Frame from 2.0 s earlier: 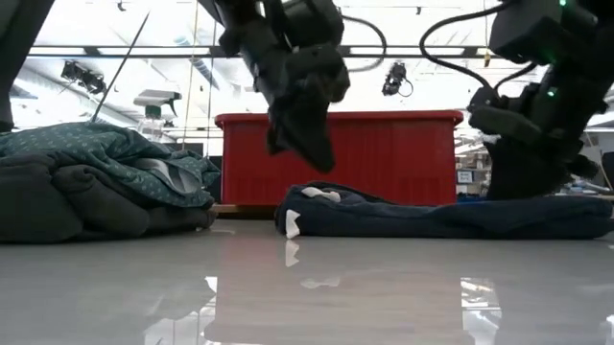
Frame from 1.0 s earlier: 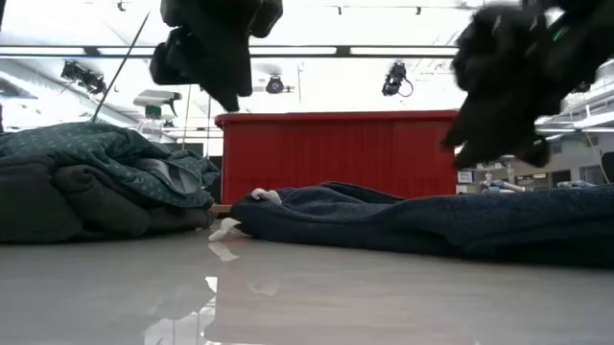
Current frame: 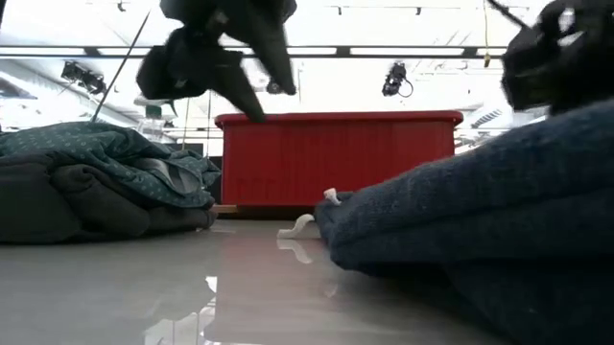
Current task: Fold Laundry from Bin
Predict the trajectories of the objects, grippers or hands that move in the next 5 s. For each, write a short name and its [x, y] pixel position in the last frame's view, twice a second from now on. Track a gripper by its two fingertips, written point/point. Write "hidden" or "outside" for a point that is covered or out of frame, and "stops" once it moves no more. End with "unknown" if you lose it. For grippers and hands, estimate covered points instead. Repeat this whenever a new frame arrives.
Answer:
blue drawstring pants: [499, 218] [499, 218] [505, 219] [504, 215] [445, 218] [390, 217] [395, 161] [385, 130] [403, 164] [422, 198] [413, 203]
robot's left gripper: [264, 124]/[291, 100] [315, 185]/[374, 142] [320, 228]/[383, 186] [360, 239]/[413, 191] [400, 227]/[423, 203] [410, 171]/[411, 169] [377, 67]/[377, 66] [376, 60]/[376, 59] [374, 138]/[375, 136] [368, 161]/[369, 160] [358, 207]/[363, 203]
robot's right gripper: [538, 167]/[548, 192] [485, 152]/[509, 192] [449, 167]/[487, 224] [438, 196]/[473, 249] [461, 223]/[477, 247] [444, 185]/[445, 188] [400, 65]/[400, 67] [410, 70]/[410, 71] [459, 140]/[459, 143] [429, 178]/[430, 180] [429, 210]/[441, 219]

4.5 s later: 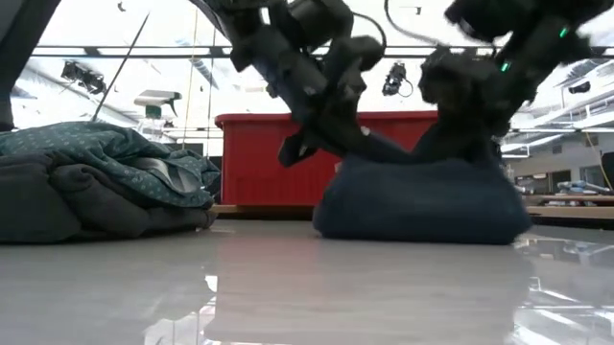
blue drawstring pants: [422, 198] [413, 203] [405, 208] [401, 211] [388, 211] [403, 209] [436, 189] [452, 216] [459, 211] [457, 209] [434, 211]
robot's left gripper: [368, 161]/[369, 160] [358, 207]/[363, 203] [351, 162]/[360, 152] [339, 109]/[347, 96] [312, 103]/[320, 88] [283, 52]/[292, 23] [358, 133]/[376, 109] [372, 166]/[392, 149] [376, 188]/[394, 175] [377, 197]/[394, 186] [374, 201]/[390, 189]
robot's right gripper: [429, 178]/[430, 180] [429, 210]/[441, 219] [429, 174]/[447, 187] [409, 157]/[420, 172] [418, 227]/[426, 232] [418, 147]/[419, 156] [437, 105]/[439, 113] [442, 200]/[452, 201] [451, 139]/[462, 149] [434, 201]/[438, 202] [401, 170]/[410, 170]

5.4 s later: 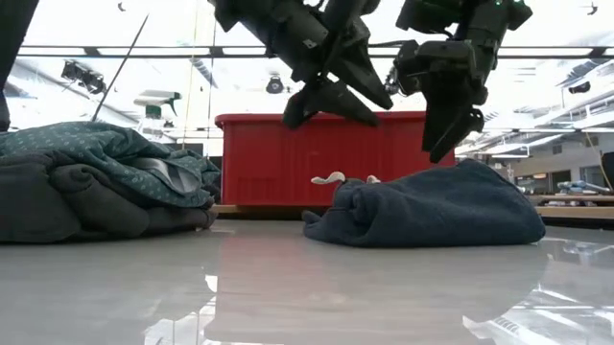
blue drawstring pants: [434, 211] [434, 211] [434, 211] [432, 209] [396, 209] [370, 212] [376, 216] [562, 217] hidden hidden hidden
robot's left gripper: [376, 124]/[389, 109] [369, 182]/[383, 163] [372, 205]/[382, 188] [379, 187]/[379, 186] [344, 144]/[344, 144] [310, 181]/[316, 176] [288, 147]/[297, 138] [313, 122]/[324, 111] [351, 88]/[362, 74] [326, 61]/[338, 42] [283, 81]/[292, 72]
robot's right gripper: [427, 149]/[435, 161] [435, 152]/[446, 163] [428, 155]/[441, 166] [427, 156]/[441, 166] [426, 156]/[440, 166] [384, 127]/[398, 145] [348, 225]/[358, 232] outside/[606, 217] outside [555, 54]/[557, 73] [395, 57]/[404, 67]

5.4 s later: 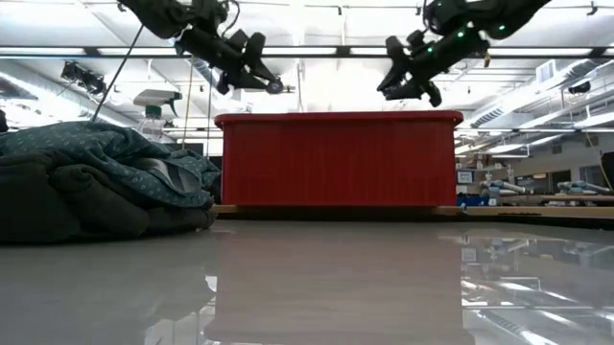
navy patterned button-up shirt: hidden hidden hidden hidden hidden hidden hidden [357, 117] [356, 104] [356, 83] [355, 62]
robot's left gripper: [268, 86]/[276, 79] [280, 116]/[287, 107] [293, 129]/[299, 120] [293, 137]/[299, 129] [291, 139]/[297, 131] [291, 140]/[298, 133] [289, 137]/[296, 131] [300, 110]/[306, 103] [328, 67]/[332, 60] [337, 52]/[340, 47] outside
robot's right gripper: [377, 89]/[386, 98] [370, 121]/[380, 128] [385, 140]/[397, 144] [372, 157]/[384, 160] [374, 198]/[392, 201] [388, 201]/[391, 201] [389, 189]/[391, 189] [360, 110]/[361, 111] [338, 57]/[338, 59] [334, 35]/[335, 37] outside

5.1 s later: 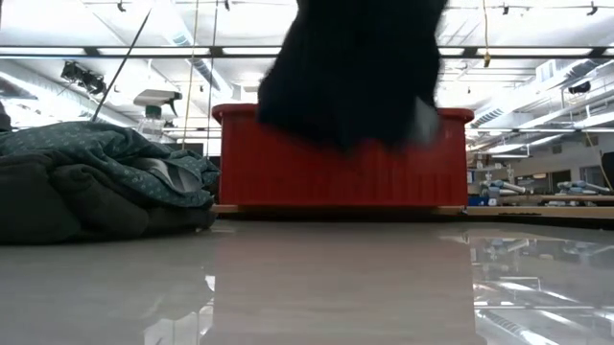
red plastic bin: [342, 155] hidden hidden hidden hidden hidden hidden hidden hidden [331, 164] [331, 164]
navy patterned button-up shirt: [355, 58] [386, 136] [398, 168] [398, 168] [398, 168] [398, 168] [398, 168] [398, 168] [397, 169] [409, 177] [383, 174]
robot's left gripper: outside [371, 48]/[380, 8] [322, 117]/[338, 96] [299, 138]/[311, 125] [291, 147]/[301, 135] [320, 144]/[332, 125] [305, 182]/[326, 159] [306, 205]/[319, 188] [324, 250]/[337, 240] [348, 221]/[348, 221] [335, 116]/[335, 116]
robot's right gripper: outside [433, 28]/[432, 47] [413, 95]/[419, 103] [398, 143]/[405, 147] [398, 158]/[405, 161] [411, 145]/[418, 154] [447, 160]/[451, 176] [452, 211]/[455, 223] [459, 241]/[456, 256] [436, 225]/[436, 226] [375, 103]/[375, 103]

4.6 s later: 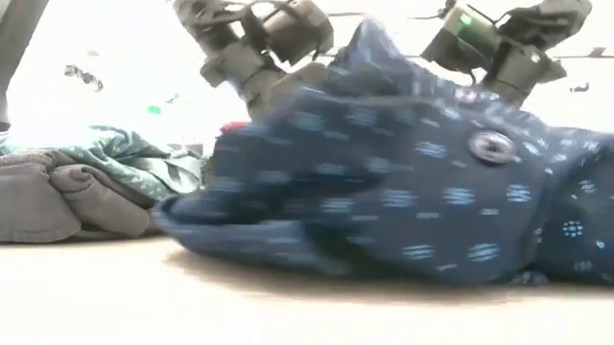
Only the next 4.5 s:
navy patterned button-up shirt: [413, 178] [376, 172] [361, 101] [361, 109] [373, 153] [389, 206] [398, 238] stops
robot's left gripper: [349, 201]/[349, 201] [332, 95]/[333, 95] outside outside outside [297, 41]/[305, 12] [313, 109]/[317, 94] [274, 176]/[278, 166] [289, 174]/[293, 169] [290, 173]/[294, 168]
robot's right gripper: [425, 210]/[425, 210] [372, 77]/[372, 77] outside outside [569, 18]/[568, 21] [486, 48]/[483, 81] [380, 92]/[384, 107] [374, 142]/[383, 149] [370, 169]/[380, 175] [361, 188]/[372, 195]

